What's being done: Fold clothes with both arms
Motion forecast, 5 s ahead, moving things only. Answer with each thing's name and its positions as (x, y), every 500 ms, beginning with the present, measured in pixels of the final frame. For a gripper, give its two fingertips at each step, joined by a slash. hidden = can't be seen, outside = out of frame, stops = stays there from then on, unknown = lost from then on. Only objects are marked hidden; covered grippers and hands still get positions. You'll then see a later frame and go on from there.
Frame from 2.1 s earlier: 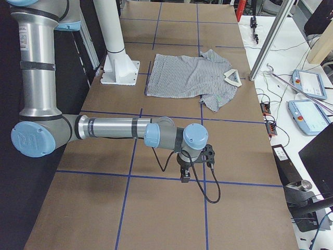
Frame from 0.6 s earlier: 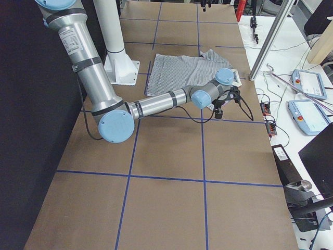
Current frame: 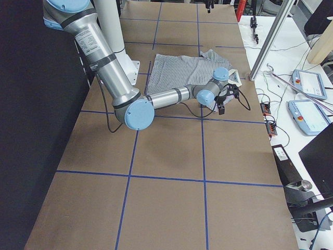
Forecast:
robot's left gripper: (213, 9)/(209, 13) (213, 9)/(209, 13) (213, 9)/(210, 13) (213, 8)/(210, 13) (213, 8)/(210, 13) (213, 8)/(210, 13) (213, 8)/(210, 13) (213, 9)/(209, 13) (213, 9)/(210, 13) (214, 10)/(211, 14) (211, 26)/(212, 31)
robot's right gripper: (218, 103)/(221, 114) (215, 104)/(218, 114) (212, 106)/(215, 116) (212, 108)/(214, 116) (213, 109)/(214, 112) (215, 105)/(215, 105) (210, 90)/(210, 90) (215, 81)/(215, 82) (218, 80)/(218, 80) (217, 74)/(218, 80) (214, 66)/(214, 76)

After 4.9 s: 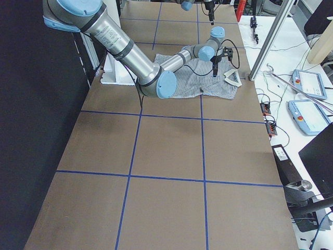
robot's left gripper: (213, 20)/(212, 25) (207, 38)/(209, 43) (208, 44)/(210, 50) (211, 46)/(213, 52) (211, 47)/(213, 52) (211, 48)/(213, 52) (211, 49)/(213, 53) (211, 50)/(212, 53) (212, 51)/(212, 51) (213, 53)/(213, 53) (218, 60)/(218, 60)
robot's right gripper: (214, 67)/(214, 77) (214, 68)/(214, 78) (215, 69)/(214, 79) (215, 69)/(214, 80) (217, 71)/(216, 81) (217, 72)/(217, 82) (217, 72)/(217, 82) (217, 72)/(217, 83) (217, 73)/(217, 83) (216, 77)/(216, 87) (216, 78)/(216, 89)

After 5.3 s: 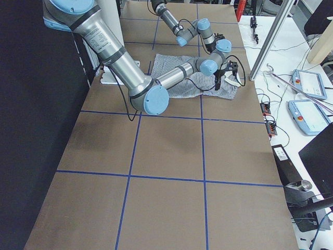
robot's left gripper: (217, 63)/(218, 64) (213, 61)/(216, 65) (200, 49)/(201, 54) (192, 34)/(190, 38) (191, 32)/(189, 36) (190, 32)/(189, 36) (190, 32)/(189, 36) (191, 33)/(189, 37) (191, 33)/(189, 37) (179, 42)/(180, 46) (160, 51)/(164, 57)
robot's right gripper: (216, 79)/(216, 90) (214, 80)/(214, 91) (193, 84)/(191, 95) (165, 87)/(162, 97) (153, 89)/(149, 98) (151, 90)/(147, 99) (150, 91)/(147, 98) (149, 93)/(148, 95) (150, 92)/(150, 92) (153, 85)/(153, 85) (154, 82)/(154, 82)

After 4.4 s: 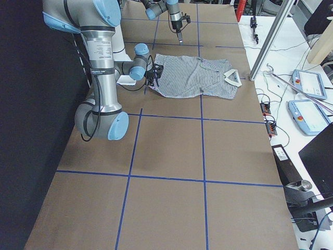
striped polo shirt: (193, 77) (193, 77) (193, 77) (193, 77) (193, 77) (193, 76) (193, 76) (185, 74) (177, 72) (181, 73) (185, 74)
robot's left gripper: (182, 40)/(183, 44) (162, 51)/(165, 56) (157, 51)/(161, 57) (157, 52)/(160, 57) (158, 54)/(159, 56) (158, 53)/(158, 53) (155, 46)/(155, 46) (145, 41)/(145, 41) (137, 38)/(137, 38) (154, 36)/(154, 36) (172, 37)/(172, 37)
robot's right gripper: (153, 86)/(153, 86) (154, 82)/(153, 82) (154, 82)/(154, 82) (154, 81)/(154, 81) (155, 81)/(155, 81) (155, 81)/(155, 81) (151, 76)/(151, 76) (140, 73)/(140, 73) (137, 71)/(137, 71) (157, 71)/(157, 71) (179, 74)/(179, 74)

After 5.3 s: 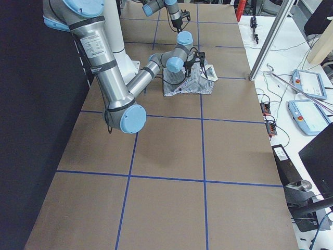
robot's left gripper: (181, 39)/(181, 39) (191, 44)/(191, 45) (195, 46)/(195, 47) (200, 47)/(200, 47) (200, 47)/(200, 47) (201, 47)/(201, 48) (200, 48)/(201, 50) (200, 44)/(202, 50) (199, 43)/(201, 49) stops
robot's right gripper: (188, 75)/(188, 75) (203, 83)/(203, 83) (209, 87)/(209, 87) (212, 86)/(212, 86) (212, 87)/(212, 87) (212, 86)/(212, 87) (211, 86)/(210, 91) (211, 81)/(209, 92) (197, 80)/(193, 90) (182, 84)/(178, 94) (178, 88)/(174, 97)

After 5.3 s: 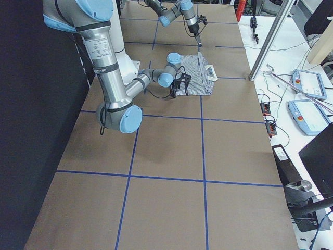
striped polo shirt: (191, 74) (191, 74) (191, 74) (181, 81) (170, 88) (165, 90) stops
robot's left gripper: (198, 42)/(200, 47) (198, 42)/(200, 47) (198, 42)/(200, 47) (199, 41)/(200, 46) (199, 41)/(200, 46) (198, 41)/(199, 46) (182, 48)/(184, 53) (157, 59)/(161, 64) (148, 62)/(152, 67) (151, 62)/(156, 67) (152, 63)/(156, 68)
robot's right gripper: (178, 89)/(174, 97) (176, 92)/(175, 95) (175, 93)/(175, 93) (164, 93)/(164, 93) (144, 101)/(144, 101) (136, 102)/(135, 104) (147, 89)/(143, 99) (162, 75)/(158, 86) (167, 72)/(162, 84) stops

